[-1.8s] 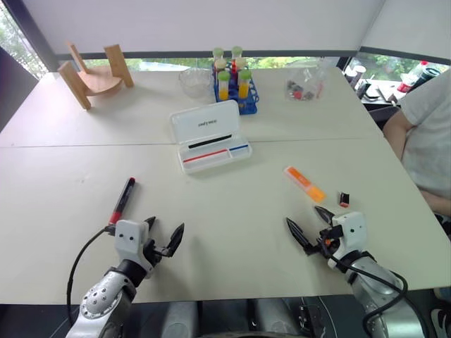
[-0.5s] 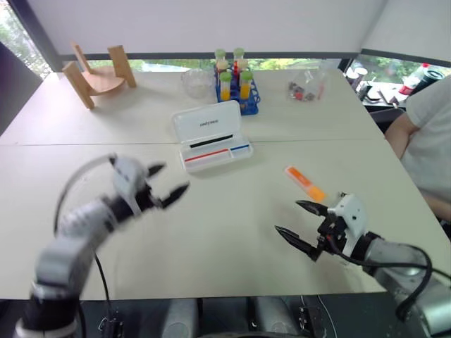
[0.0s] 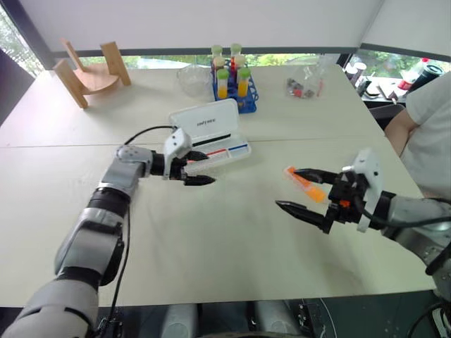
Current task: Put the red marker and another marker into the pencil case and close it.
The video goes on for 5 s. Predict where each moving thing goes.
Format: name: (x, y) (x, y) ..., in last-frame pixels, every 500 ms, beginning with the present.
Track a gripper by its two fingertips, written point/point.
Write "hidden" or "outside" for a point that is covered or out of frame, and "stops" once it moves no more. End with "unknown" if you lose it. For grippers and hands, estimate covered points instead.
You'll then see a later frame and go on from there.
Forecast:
translucent white pencil case: (211, 137) (214, 144) (214, 167) (212, 179) stops
red and black marker: hidden hidden (122, 202) (122, 202) (121, 202) (120, 201) (136, 198) (182, 192) (209, 187) (207, 186) (205, 187)
left gripper: (209, 157)/(216, 180) (207, 172)/(211, 182) (201, 198)/(203, 202) (198, 196)/(199, 218) (176, 189)/(178, 212) (139, 193)/(142, 202) (140, 193)/(143, 196) (186, 188)/(187, 194) (215, 178)/(214, 197) (184, 178)/(187, 209) (153, 187)/(163, 221)
right gripper: (293, 171)/(276, 201) (301, 159)/(284, 190) (301, 150)/(284, 183) (298, 147)/(282, 181) (295, 146)/(280, 180) (292, 145)/(278, 178) (293, 144)/(278, 177) (296, 142)/(279, 175) (299, 142)/(280, 175) (306, 150)/(286, 176) (309, 161)/(292, 176)

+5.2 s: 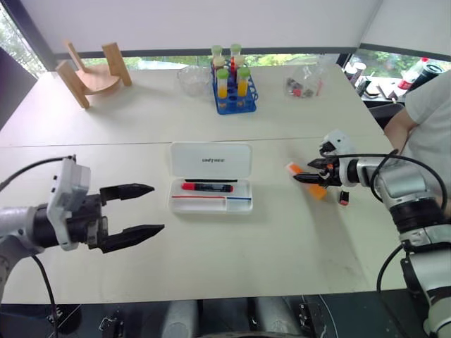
orange highlighter: (307, 181) (283, 182) (195, 199) stops
small black and red eraser: (344, 199) (340, 194) (340, 194) (340, 194) hidden (340, 194) (330, 194) (284, 194) (237, 194) (240, 201) (241, 203)
left gripper: (155, 189)/(165, 226) (141, 174)/(151, 209) (137, 173)/(147, 209) (137, 176)/(148, 212) (151, 175)/(158, 213) (167, 173)/(171, 210) (167, 173)/(172, 211) (168, 174)/(174, 212) (168, 175)/(177, 213) (153, 164)/(165, 196) (142, 141)/(144, 150)
right gripper: (307, 164)/(293, 177) (273, 170)/(268, 185) (186, 191)/(183, 206) (182, 194)/(180, 209) (237, 164)/(227, 193) (349, 187)/(328, 200) (325, 188)/(319, 194) (279, 188)/(278, 199) (233, 188)/(236, 205) (243, 163)/(244, 194) (268, 155)/(263, 188)

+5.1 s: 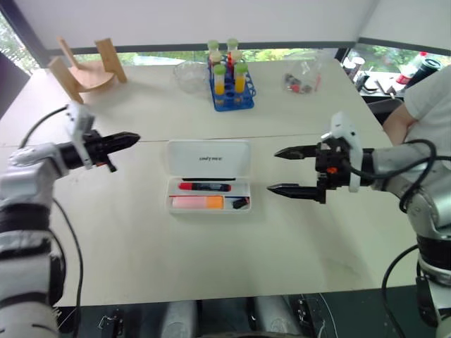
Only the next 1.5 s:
translucent white pencil case: (211, 177) (211, 180) (212, 193) (206, 195)
left gripper: (140, 135)/(139, 139) (186, 147)/(186, 151) (187, 182)/(187, 185) (181, 189)/(181, 191)

